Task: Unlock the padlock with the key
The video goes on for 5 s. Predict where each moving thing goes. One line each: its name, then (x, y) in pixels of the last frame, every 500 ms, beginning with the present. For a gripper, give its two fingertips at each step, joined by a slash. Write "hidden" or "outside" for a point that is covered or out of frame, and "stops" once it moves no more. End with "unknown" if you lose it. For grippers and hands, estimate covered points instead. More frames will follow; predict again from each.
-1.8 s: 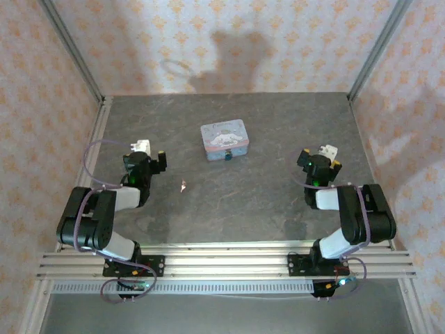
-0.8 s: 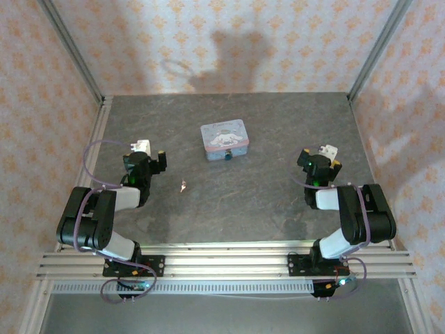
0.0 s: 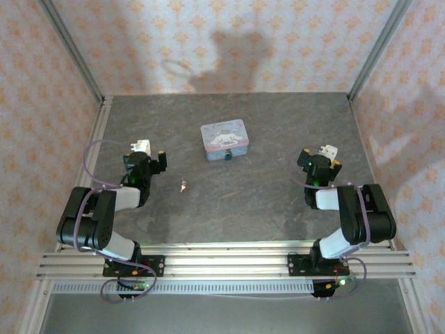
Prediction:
robot's left gripper: (135, 154)/(159, 152) (134, 148)/(158, 147) (151, 158)/(165, 156) (141, 186)/(154, 181) (130, 200)/(143, 193) stops
robot's right gripper: (309, 151)/(332, 160) (309, 151)/(332, 160) (317, 132)/(335, 143) (228, 166)/(238, 168) (184, 175)/(194, 176) (184, 180)/(194, 181) (181, 177)/(189, 177) (181, 180)/(188, 178) (182, 182)/(189, 179) (181, 185)/(187, 183) (183, 185)/(185, 185)

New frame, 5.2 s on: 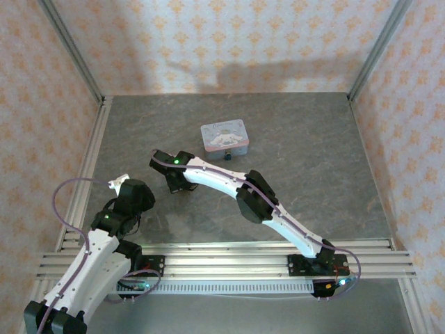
robot's left gripper: (131, 201)/(146, 193) (131, 201)/(146, 193) (135, 201)/(150, 191) (144, 197)/(158, 188) (158, 180)/(166, 173) (171, 172)/(176, 167) (181, 172)/(184, 169) (186, 173)/(186, 172) (181, 166)/(181, 166) (193, 159)/(193, 159) (208, 160)/(208, 160)
robot's right gripper: (183, 185)/(184, 185) (187, 184)/(188, 184) (196, 183)/(196, 183) (192, 181)/(192, 181) (190, 174)/(190, 174) (185, 180)/(185, 180) (185, 180)/(185, 180) (186, 180)/(186, 179) (187, 183)/(193, 177) (199, 167)/(206, 163) (205, 168)/(207, 167)

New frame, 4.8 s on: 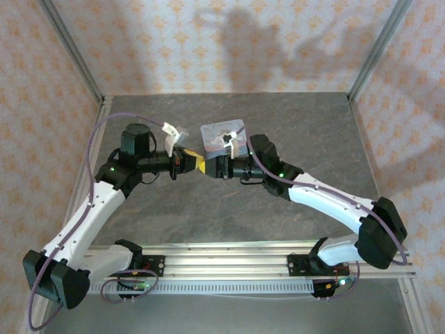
small metal keys on a ring: (198, 168) (207, 171) (207, 171) (209, 170) (209, 166) (208, 165) (209, 163) (210, 161) (210, 161) (207, 171) (210, 172)
robot's left gripper: (203, 159)/(203, 159) (213, 161)/(213, 161) (215, 161)/(215, 161) (208, 152)/(216, 160) (201, 160)/(205, 164) (207, 161)/(209, 163) (208, 160)/(209, 161) (208, 160)/(209, 161) (208, 160)/(208, 160) (205, 167)/(205, 167) (212, 170)/(212, 170)
robot's right gripper: (200, 166)/(204, 165) (208, 169)/(210, 168) (209, 169)/(209, 169) (210, 167)/(210, 167) (213, 163)/(213, 163) (210, 164)/(210, 164) (210, 164)/(210, 164) (210, 163)/(210, 163) (211, 163)/(211, 163) (218, 159)/(222, 158) (215, 164)/(219, 163)

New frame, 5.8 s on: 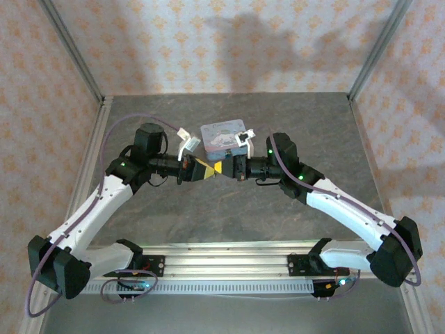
robot's left gripper: (213, 171)/(214, 171) (208, 167)/(212, 173) (204, 166)/(208, 170) (207, 164)/(210, 168) (208, 170)/(211, 174) stops

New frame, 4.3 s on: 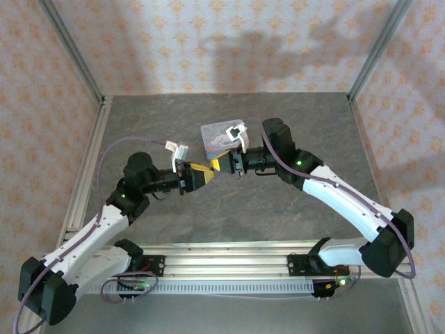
small metal keys on a ring: (213, 172) (213, 173) (207, 177) (194, 182) (193, 188) (193, 188) (193, 189) (194, 191) (198, 194) (203, 198) (207, 198)
blue and pink tin box: (225, 139) (225, 139) (225, 139) (225, 139) (225, 139) (225, 139) (225, 138) (224, 140) (223, 148) (222, 157) (221, 162)
small teal padlock: hidden hidden hidden (228, 156) hidden hidden hidden hidden hidden (218, 180) (218, 180)
robot's left gripper: (211, 170)/(213, 174) (212, 173)/(212, 173) (205, 175)/(205, 175) (192, 181)/(192, 181) (190, 187)/(190, 187) (190, 187)/(190, 187) (190, 189)/(190, 189) (191, 190)/(191, 190) (195, 194)/(195, 194) (200, 201)/(200, 201) (205, 198)/(205, 198)
robot's right gripper: (213, 163)/(213, 163) (212, 163)/(213, 163) (220, 154)/(230, 151) (232, 162)/(246, 162) (225, 161)/(238, 160) (221, 157)/(234, 156) (223, 155)/(229, 155) (224, 157)/(227, 157) (221, 170)/(223, 170) (222, 180)/(224, 180) (220, 179)/(222, 179)

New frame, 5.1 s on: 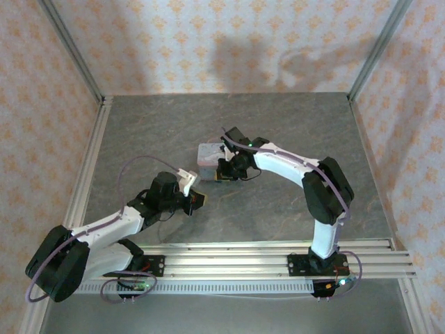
small metal keys on a ring: (208, 198) (211, 195) (213, 188) (214, 188) (214, 187) (214, 186) (213, 185) (212, 183) stops
robot's left gripper: (206, 197)/(206, 197) (210, 194)/(210, 194) (212, 189)/(212, 189) (212, 190)/(212, 190) (213, 189)/(213, 189) (213, 188)/(213, 188) (212, 186)/(212, 186) (210, 185)/(210, 185) stops

